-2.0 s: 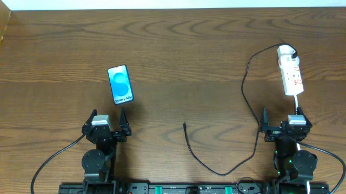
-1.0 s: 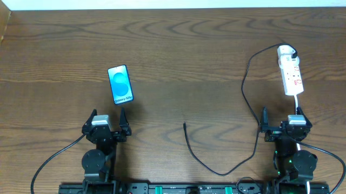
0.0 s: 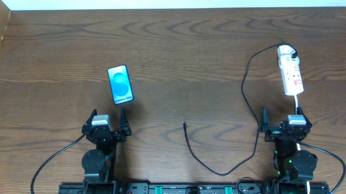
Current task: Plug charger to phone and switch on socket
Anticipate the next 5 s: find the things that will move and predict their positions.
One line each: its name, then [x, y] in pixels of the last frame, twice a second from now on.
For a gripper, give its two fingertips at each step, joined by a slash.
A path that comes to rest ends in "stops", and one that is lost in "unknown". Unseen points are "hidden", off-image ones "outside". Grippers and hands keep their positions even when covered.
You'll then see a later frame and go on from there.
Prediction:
robot's left gripper: [97, 111]/[122, 109] [97, 111]/[122, 109] [97, 111]/[122, 109] [97, 111]/[122, 109] [97, 111]/[122, 109] [97, 111]/[122, 109] [97, 111]/[122, 109] [97, 111]/[122, 109] [87, 92]/[115, 90] [89, 72]/[116, 66] [108, 86]/[120, 83]

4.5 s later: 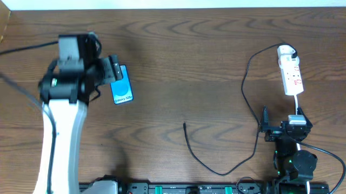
robot's left gripper: [89, 72]/[116, 66] [108, 86]/[120, 83] [101, 84]/[127, 77] [107, 86]/[131, 80] [105, 85]/[128, 77] [106, 85]/[129, 78] [107, 84]/[129, 77] [108, 84]/[130, 77] [109, 87]/[131, 79] stops

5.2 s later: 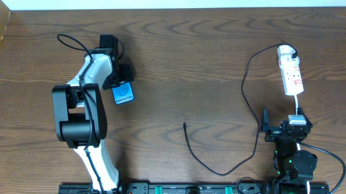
robot's left gripper: [112, 85]/[128, 80] [112, 85]/[128, 80] [112, 86]/[128, 81] [108, 77]/[125, 72] [108, 78]/[125, 73] [112, 85]/[128, 80] [112, 85]/[128, 81] [110, 88]/[131, 82] [113, 89]/[129, 85] stops

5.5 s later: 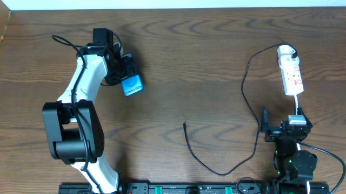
blue-screen smartphone: [129, 75] [155, 62] [164, 55] [164, 55] [164, 55] [164, 55] [164, 54] [162, 52] [159, 51] stops
robot's left gripper: [122, 79]/[137, 73] [157, 64]/[160, 48] [163, 60]/[163, 41] [164, 60]/[163, 41] [164, 60]/[163, 41] [164, 60]/[163, 41] [164, 60]/[163, 41] [160, 59]/[162, 41] [157, 57]/[160, 43] stops
robot's right gripper: [265, 107]/[296, 108] [265, 107]/[296, 108] [265, 107]/[296, 108] [265, 107]/[296, 108] [265, 107]/[296, 108] [265, 107]/[296, 108] [265, 107]/[296, 108] [265, 107]/[296, 108] [265, 107]/[296, 108] [271, 102]/[306, 103] [262, 73]/[295, 65]

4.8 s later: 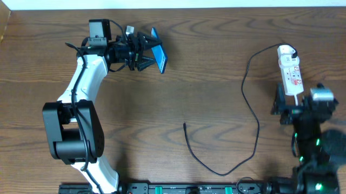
blue-screen smartphone: [159, 51] [158, 52] [163, 56] [180, 63] [193, 67] [200, 69] [200, 70] [201, 70] [201, 71] [221, 65] [207, 60]
robot's left gripper: [156, 57]/[160, 43] [156, 57]/[160, 43] [162, 63]/[169, 50] [177, 70]/[185, 55] [191, 77]/[199, 62] [197, 77]/[205, 62] [197, 77]/[205, 62] [197, 77]/[205, 62] [197, 79]/[206, 60] [188, 67]/[199, 45] [177, 58]/[187, 36]
robot's right gripper: [277, 83]/[314, 81] [238, 66]/[256, 62] [199, 77]/[210, 68] [186, 80]/[204, 76] [191, 78]/[210, 76] [193, 78]/[211, 81] [195, 80]/[209, 82] [199, 77]/[207, 78] [203, 77]/[203, 77] [219, 69]/[219, 69] [199, 55]/[199, 55]

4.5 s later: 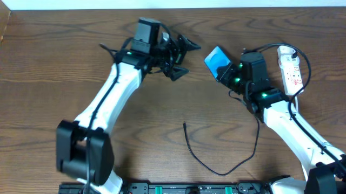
blue-screen smartphone: [221, 65] [207, 60] [193, 55] [186, 54] [183, 57] [184, 55] [178, 53] [145, 49] [117, 51] stops
robot's left gripper: [188, 67]/[199, 45] [177, 58]/[187, 36] [175, 57]/[182, 33] [174, 55]/[179, 34] [175, 51]/[178, 38] [176, 45]/[176, 44] [175, 45]/[175, 44] [144, 37]/[144, 36] [120, 35]/[120, 35] stops
robot's right gripper: [219, 69]/[219, 69] [199, 55]/[199, 55] [190, 57]/[190, 57] [187, 58]/[187, 58] [183, 59]/[183, 59] [184, 58]/[184, 58] [186, 44]/[181, 71] [185, 54]/[188, 68] [182, 54]/[187, 55] [176, 76]/[200, 76] [165, 118]/[188, 113]

